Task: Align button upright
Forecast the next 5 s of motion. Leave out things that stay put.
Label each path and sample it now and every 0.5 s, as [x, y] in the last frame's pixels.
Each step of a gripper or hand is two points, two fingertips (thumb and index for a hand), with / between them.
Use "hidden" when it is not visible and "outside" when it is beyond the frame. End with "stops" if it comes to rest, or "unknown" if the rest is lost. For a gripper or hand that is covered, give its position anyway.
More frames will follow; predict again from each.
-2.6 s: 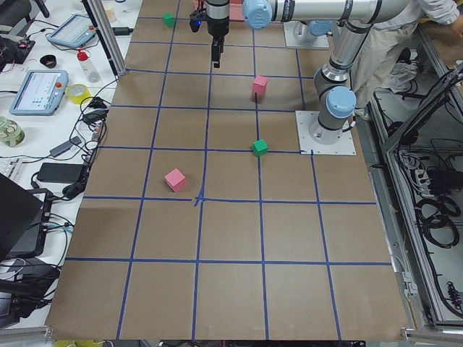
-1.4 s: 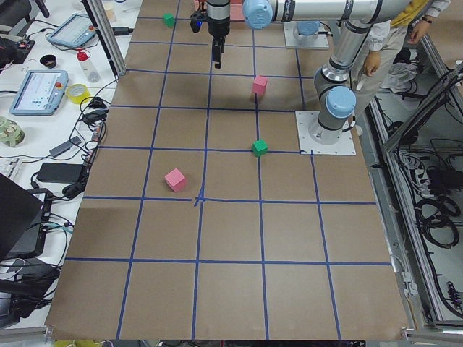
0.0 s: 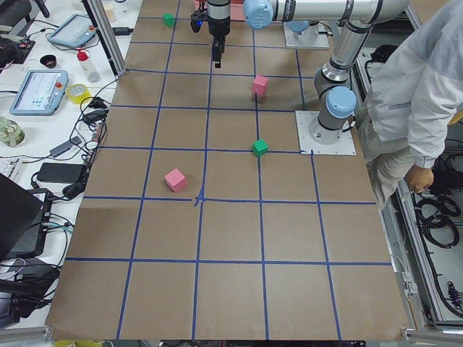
hand on the left: [427, 187]/[419, 192] [448, 272]/[444, 277] [462, 327]/[459, 331] outside outside outside outside outside outside outside outside
robot's right gripper: [218, 3]/outside [218, 5]/outside [219, 9]/[219, 1] [222, 13]/[222, 5] stops

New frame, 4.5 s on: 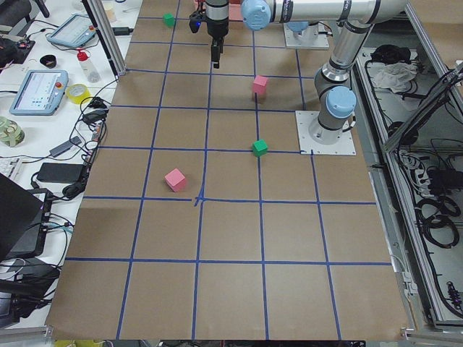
robot's right gripper: [223, 12]/[224, 4] [222, 10]/[223, 3] [222, 10]/[223, 2] [223, 11]/[223, 3] [222, 12]/[223, 4] [223, 13]/[223, 6] [223, 14]/[223, 8] [223, 12]/[223, 9] [221, 7]/[221, 4] outside [206, 10]/[206, 6]

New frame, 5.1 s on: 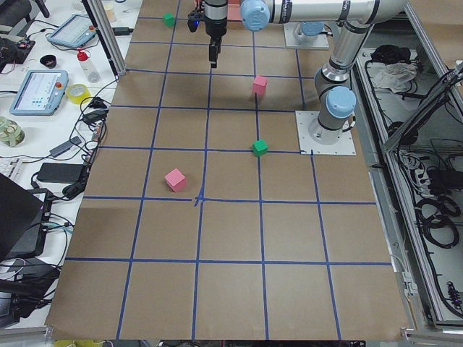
robot's left gripper: [214, 68]/[218, 54] [214, 68]/[218, 54] [214, 68]/[218, 54] [214, 67]/[218, 54] [214, 67]/[218, 53] [213, 67]/[216, 53] [207, 66]/[211, 52] [204, 74]/[207, 60] [207, 74]/[210, 60] [217, 71]/[218, 58] [223, 70]/[224, 56]
robot's right gripper: [206, 15]/[206, 11] [206, 52]/[207, 48] [210, 72]/[211, 68] [214, 77]/[216, 73] [216, 78]/[217, 74] [215, 77]/[217, 69] [209, 50]/[210, 40] [219, 6]/outside outside stops

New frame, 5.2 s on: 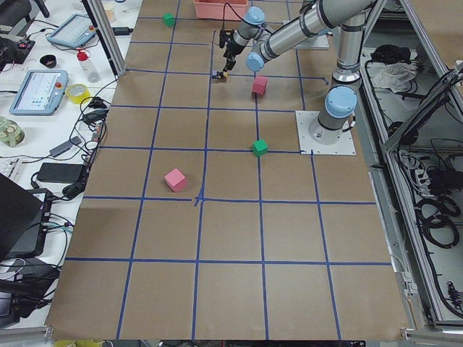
yellow-capped push button: [220, 74] [220, 74] [219, 73] [217, 70] [215, 66] [213, 69] hidden hidden hidden hidden hidden
robot's left gripper: [224, 71]/[224, 58] [228, 78]/[227, 66] [226, 80]/[225, 70] [222, 75]/[222, 69] [222, 68]/[221, 62] [221, 68]/[217, 62] [219, 62]/[214, 57] [222, 62]/[216, 59] [223, 64]/[216, 61] [224, 66]/[215, 62] [218, 69]/[203, 61]

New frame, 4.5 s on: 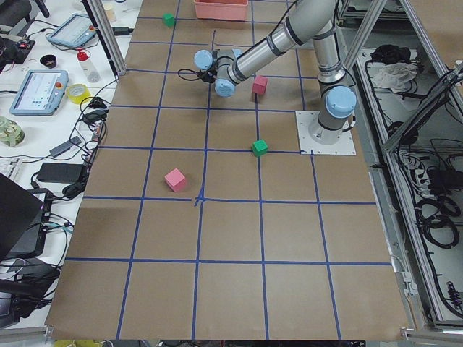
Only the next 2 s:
robot's left gripper: [224, 66]/[215, 62] [218, 69]/[203, 61] [206, 79]/[194, 67] [198, 76]/[197, 61] [204, 62]/[206, 47]

